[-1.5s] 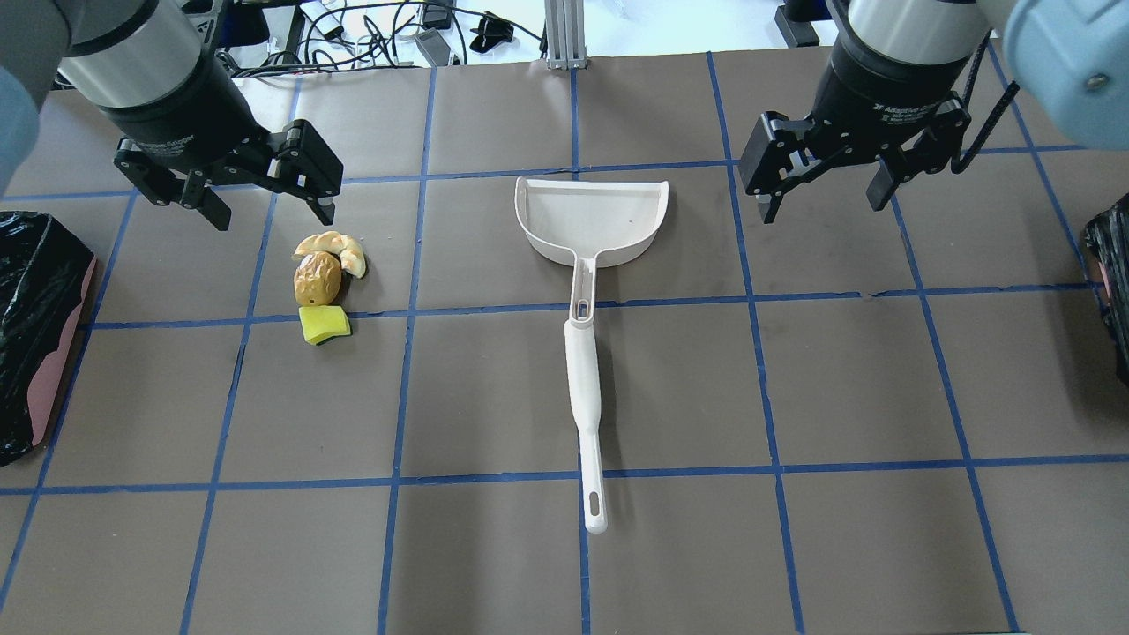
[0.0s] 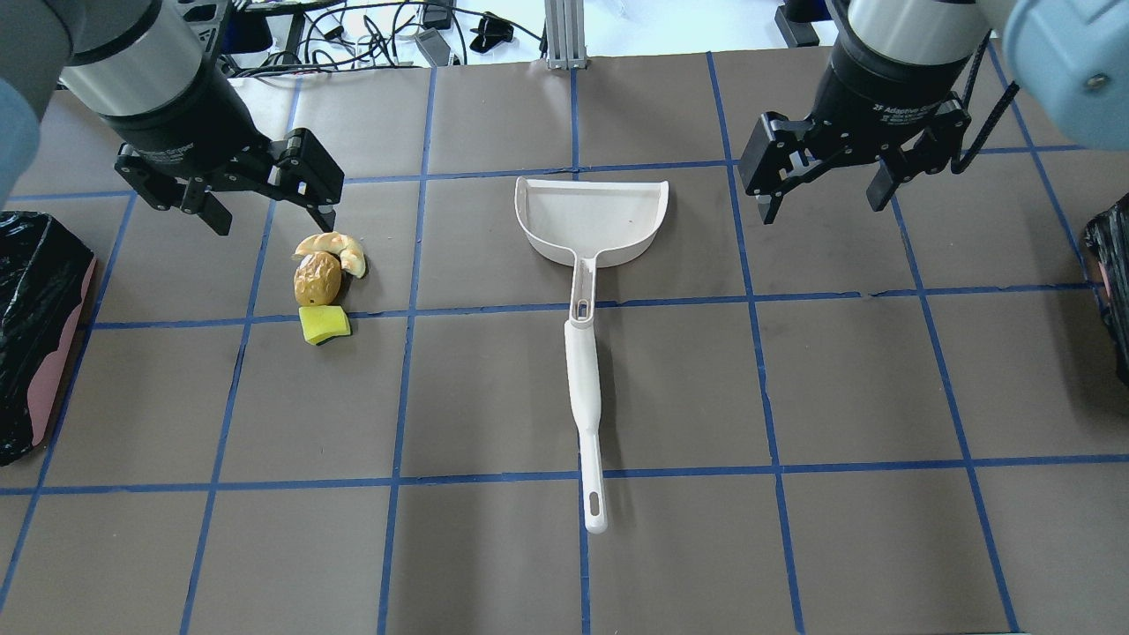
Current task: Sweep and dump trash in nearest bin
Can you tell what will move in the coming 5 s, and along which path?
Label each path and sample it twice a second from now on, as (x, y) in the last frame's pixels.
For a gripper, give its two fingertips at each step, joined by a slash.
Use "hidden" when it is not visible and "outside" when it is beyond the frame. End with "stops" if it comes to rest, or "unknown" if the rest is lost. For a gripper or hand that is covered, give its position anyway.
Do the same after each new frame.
white dustpan: (591, 231) (591, 231) (591, 231) (591, 231) (591, 231) (591, 231) (591, 231) (591, 231) (591, 231) (607, 233) (622, 234)
robot's left gripper: (234, 228)/(329, 226) (228, 232)/(323, 229) (268, 200)/(353, 193) (350, 176)/(425, 169) (459, 184)/(527, 177) (521, 213)/(587, 212) (553, 249)/(618, 254) (552, 282)/(616, 292) (560, 292)/(616, 301) (572, 298)/(613, 305) (581, 299)/(604, 303)
robot's right gripper: (768, 216)/(868, 205) (768, 224)/(868, 213) (733, 273)/(830, 257) (692, 343)/(785, 319) (664, 400)/(753, 379) (606, 457)/(691, 443) (583, 510)/(657, 500) (569, 517)/(637, 508) (572, 524)/(629, 516) (564, 526)/(614, 520) (571, 524)/(610, 519)

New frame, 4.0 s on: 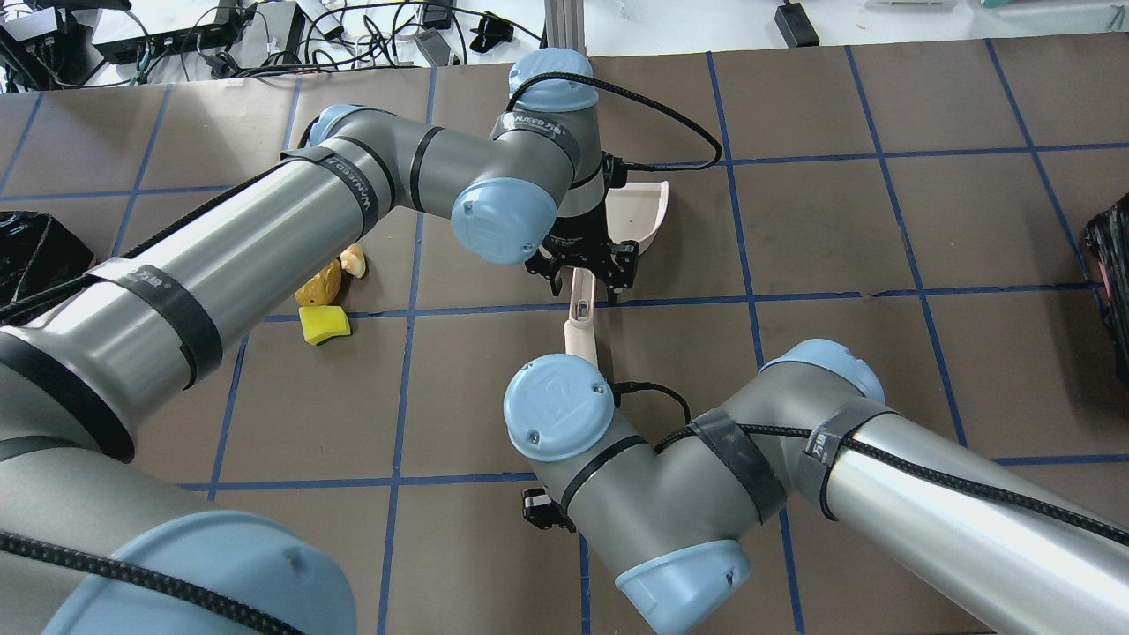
white dustpan: (591, 231) (606, 233) (621, 234) (605, 212) (524, 167) (421, 132) (285, 136) (173, 177) (178, 223) (188, 252) (202, 257)
white brush: (586, 420) (586, 420) (586, 420) (579, 421) (585, 412) (597, 399) (595, 389) (547, 379) hidden hidden hidden
robot's left gripper: (560, 292)/(616, 301) (571, 298)/(613, 305) (581, 299)/(604, 303) (564, 244)/(588, 249) (454, 149)/(476, 156) (359, 113)/(380, 124) (179, 111)/(194, 127) (34, 152)/(40, 172) (46, 197)/(44, 219) (76, 214)/(69, 236) (98, 229)/(91, 249)
robot's right gripper: (572, 524)/(629, 516) (564, 526)/(614, 520) (570, 524)/(610, 519) (578, 521)/(601, 519) (574, 513)/(597, 513) (577, 500)/(600, 504) (547, 489)/(568, 499) (477, 472)/(497, 484) (407, 459)/(425, 472) (335, 444)/(352, 458) (300, 427)/(315, 441)

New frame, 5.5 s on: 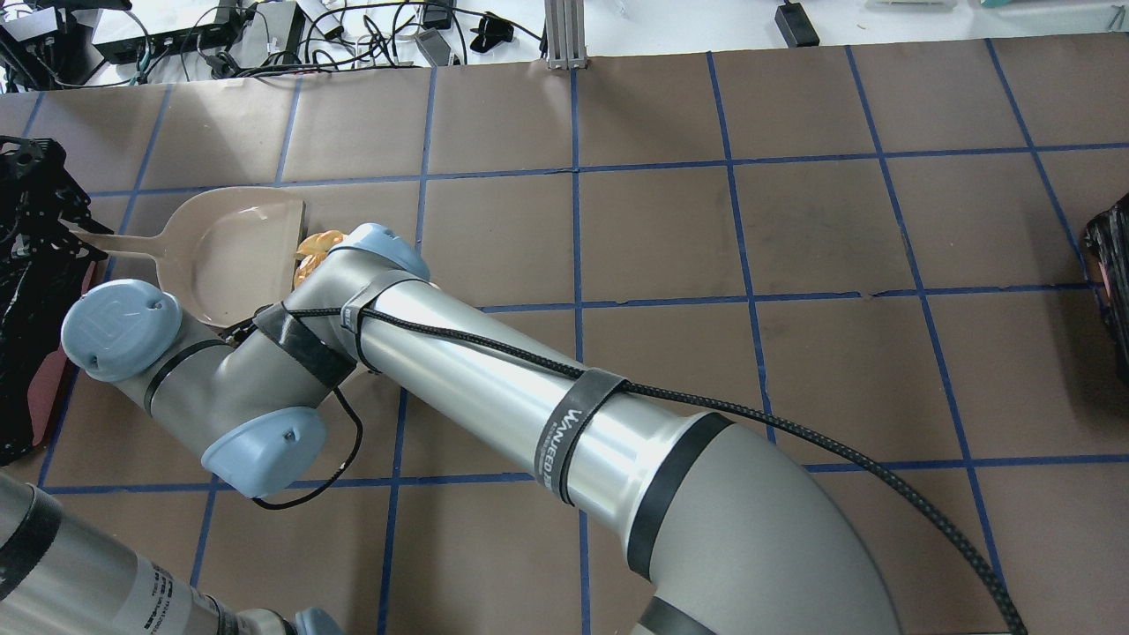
white brush: (348, 372) (336, 365) (321, 361) (318, 358) (307, 347) (284, 330) (260, 325) (275, 302) (308, 261) (336, 237) (326, 250)
curved croissant: (333, 250) (336, 250) (342, 247) (344, 244) (338, 234) (330, 215) (335, 205) hidden hidden hidden hidden
brown bread roll: (317, 279) hidden hidden hidden hidden hidden (238, 258) hidden (238, 261) stops
robot's left gripper: (113, 235)/(108, 254) (122, 238)/(118, 257) (123, 237)/(119, 257) (120, 247)/(115, 266) (120, 262)/(115, 280) stops
robot's right gripper: (275, 421)/(288, 436) (253, 420)/(266, 434) (241, 419)/(254, 433) (229, 412)/(243, 425) (222, 406)/(238, 418) (221, 404)/(241, 409) (250, 409)/(272, 406) (271, 391)/(293, 385) (305, 346)/(327, 344) (337, 311)/(356, 313) (335, 316)/(355, 313)

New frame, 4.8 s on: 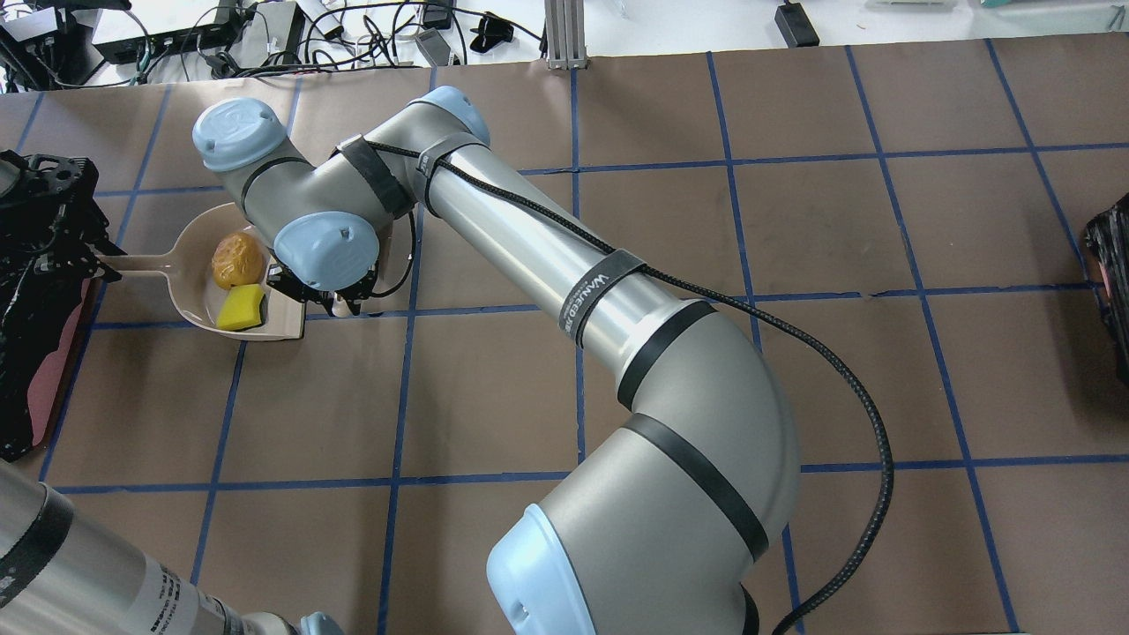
white brush: (341, 235) (300, 275) (275, 301) (263, 313) (286, 288) (308, 263) (333, 242) (334, 245) (296, 273) (251, 306) (237, 311)
curved croissant: hidden (325, 205) (324, 206) (323, 206) hidden hidden hidden hidden (303, 205) (281, 201) (275, 203)
brown bread roll: (238, 261) hidden hidden (218, 262) (217, 259) (216, 256) (217, 254) (219, 254) (219, 254) hidden hidden
robot's right gripper: (336, 309)/(356, 309) (316, 352)/(335, 347) (278, 404)/(298, 397) (274, 407)/(294, 400) (275, 398)/(296, 391) (298, 360)/(319, 357) (340, 319)/(360, 318) (337, 328)/(356, 329) (299, 357)/(319, 357) (250, 398)/(272, 397) (232, 407)/(254, 404)

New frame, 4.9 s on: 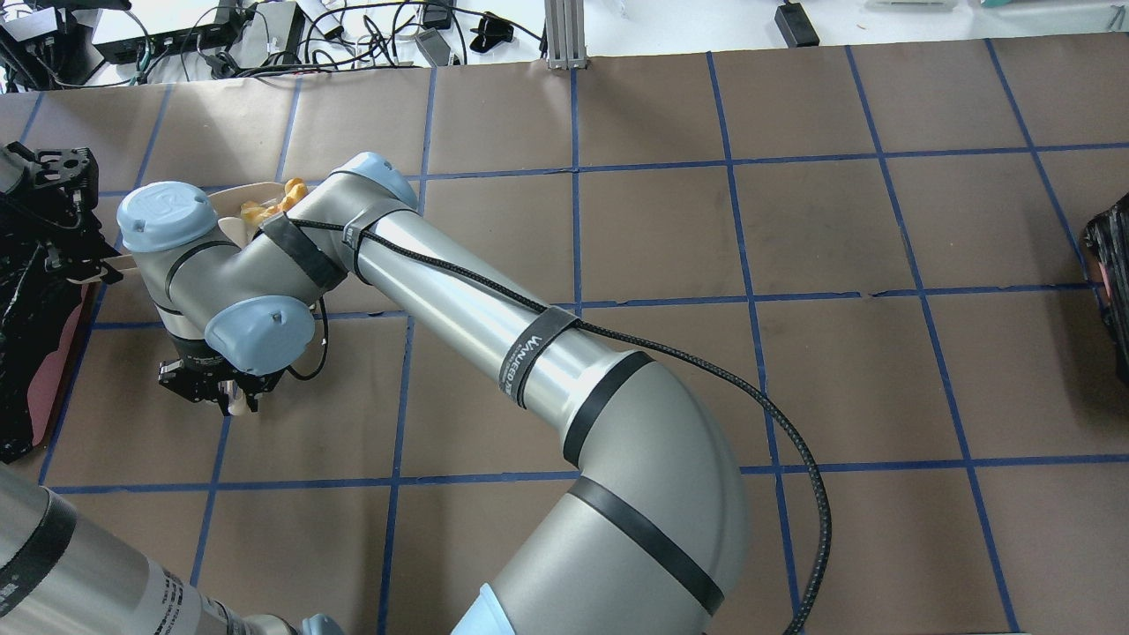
white dustpan: (222, 252) (216, 244) (212, 223) (150, 204) (85, 196) hidden hidden hidden hidden hidden (18, 198)
white brush: (233, 316) (271, 272) (365, 269) (473, 323) (546, 397) (566, 436) (571, 444) stops
curved croissant: (275, 203) hidden (254, 166) (195, 154) (131, 141) hidden hidden hidden hidden hidden hidden
brown bread roll: hidden (217, 247) (207, 225) (141, 210) (76, 206) hidden hidden hidden hidden hidden hidden
yellow sponge piece: hidden (231, 282) (228, 258) (172, 241) (113, 236) hidden hidden hidden hidden hidden hidden
robot's left gripper: (122, 260)/(122, 277) (118, 253)/(118, 270) (117, 233)/(118, 251) (52, 225)/(56, 244) outside outside outside outside outside outside outside
robot's right gripper: (230, 408)/(253, 405) (271, 367)/(294, 364) (357, 357)/(380, 354) (475, 419)/(498, 418) (554, 526)/(577, 524) (562, 550)/(586, 549) (560, 552)/(584, 551) (565, 554)/(589, 553) (566, 553)/(589, 552) (571, 548)/(594, 549) (558, 541)/(604, 542)

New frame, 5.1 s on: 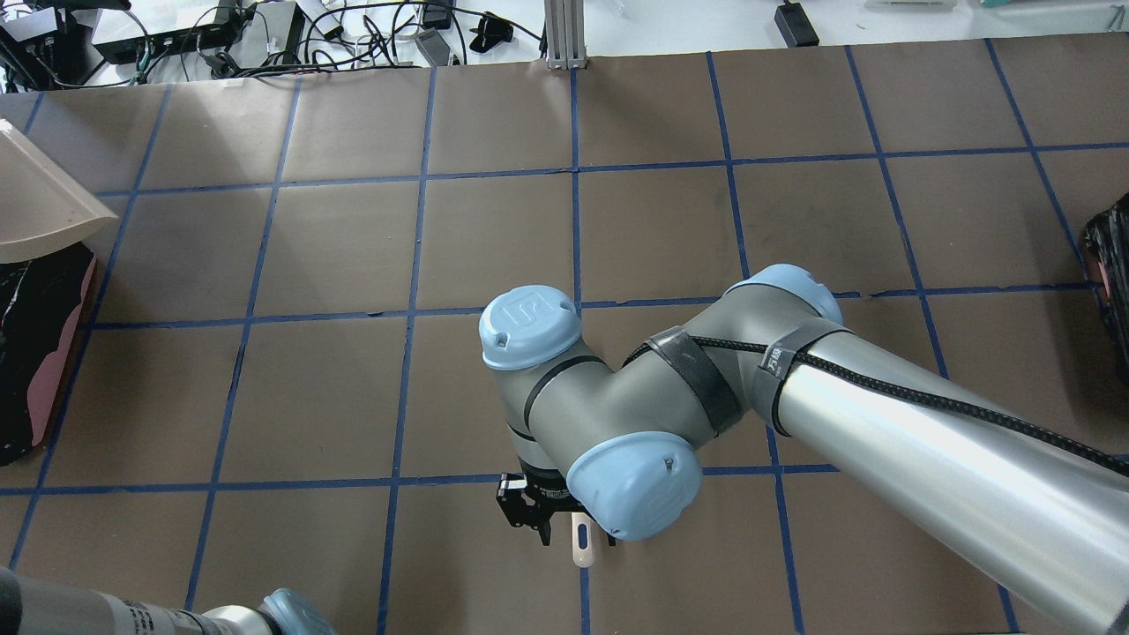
white dustpan: (18, 198) (151, 152) (286, 110) (394, 129) (472, 162) (550, 195) (591, 217) (592, 226) (586, 229) stops
robot's left gripper: outside (26, 164)/(48, 175) (203, 153)/(227, 156) (373, 171)/(398, 172) (486, 214)/(510, 215) (547, 247)/(571, 248) (562, 267)/(585, 269) (564, 279)/(587, 281) (565, 285)/(588, 286) (561, 289)/(612, 287) (536, 249)/(603, 240)
robot's right gripper: (551, 538)/(609, 539) (533, 478)/(615, 480) (533, 325)/(629, 328) (650, 230)/(746, 216) (729, 249)/(813, 223) (744, 216)/(835, 189) (750, 205)/(841, 181) stops

